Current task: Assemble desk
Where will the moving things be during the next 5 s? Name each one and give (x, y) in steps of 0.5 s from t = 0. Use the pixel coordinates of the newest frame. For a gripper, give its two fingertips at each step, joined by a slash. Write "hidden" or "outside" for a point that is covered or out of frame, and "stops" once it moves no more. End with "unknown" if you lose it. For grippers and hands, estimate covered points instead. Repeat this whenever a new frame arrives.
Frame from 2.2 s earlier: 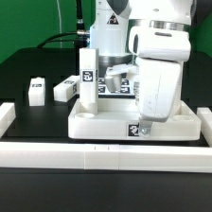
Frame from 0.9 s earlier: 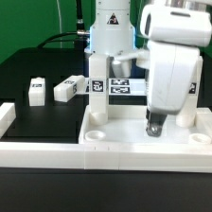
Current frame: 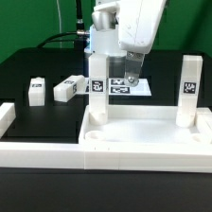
gripper: (130, 82)/(132, 76) (99, 81)/(119, 75) (91, 78)/(122, 75) (25, 68)/(65, 63) (18, 70)/(58, 66) (23, 70)/(58, 64) (30, 72)/(64, 68) (40, 75)/(71, 72) (38, 75)/(65, 74) (41, 74)/(68, 74) (44, 77)/(71, 76)

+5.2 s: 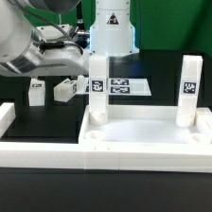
white desk leg: (99, 85) (99, 85) (99, 85) (99, 85) (100, 85) (100, 85) (101, 81) (101, 80) (100, 83) (99, 85) (99, 85)
white desk leg: (69, 88) (69, 88) (69, 88) (69, 88) (69, 88) (71, 89) (68, 76) (65, 71) (59, 66) (51, 63) (43, 64)
gripper: (44, 77)/(71, 77) (47, 79)/(73, 79) (50, 80)/(76, 80) (54, 81)/(79, 85) (56, 84)/(79, 88) (62, 85)/(73, 87) (58, 78)/(70, 77) (56, 67)/(68, 65) (49, 64)/(62, 61) (41, 61)/(55, 58) (30, 51)/(46, 50)

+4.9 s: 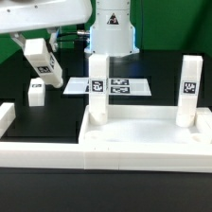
white desk leg: (44, 63) (38, 66) (40, 68) (67, 68) (94, 70) (116, 73) (143, 76) (176, 79) (196, 81) (206, 82) (206, 85)
gripper: (33, 52)/(49, 50) (23, 54)/(39, 53) (33, 50)/(52, 50) (47, 49)/(66, 48) (90, 51)/(111, 50) (97, 54)/(118, 53) (133, 56)/(154, 55) (165, 58)/(186, 57) (183, 61)/(204, 60) (201, 62)/outside (195, 65)/outside

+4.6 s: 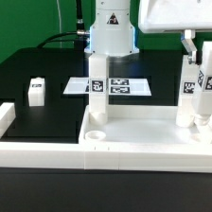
white desk leg: (208, 82) (206, 86) (207, 89) (207, 92) (206, 95) (205, 97) (204, 101) (204, 103) stops
gripper: (200, 62)/outside (194, 66)/outside (197, 68)/outside (197, 73)/outside (195, 75)/outside (195, 78)/outside (194, 82)/outside (194, 84)/outside (194, 84)/outside (182, 84)/outside (182, 71)/outside

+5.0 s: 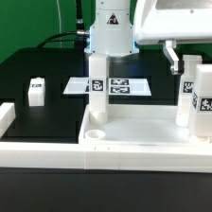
gripper: (182, 71)/outside (183, 67)/outside (181, 70)/outside (182, 75)/outside (190, 76)/outside (196, 75)/outside (196, 74)/outside (196, 75)/outside (201, 75)/outside (201, 75)/outside (192, 72)/outside

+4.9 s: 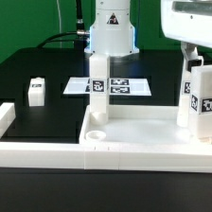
gripper: (193, 72)/outside (186, 74)/outside (184, 77)/outside (182, 80)/outside (195, 80)/outside (195, 79)/outside (196, 80)/outside (199, 80)/outside (197, 78)/outside (188, 78)/outside (185, 80)/outside

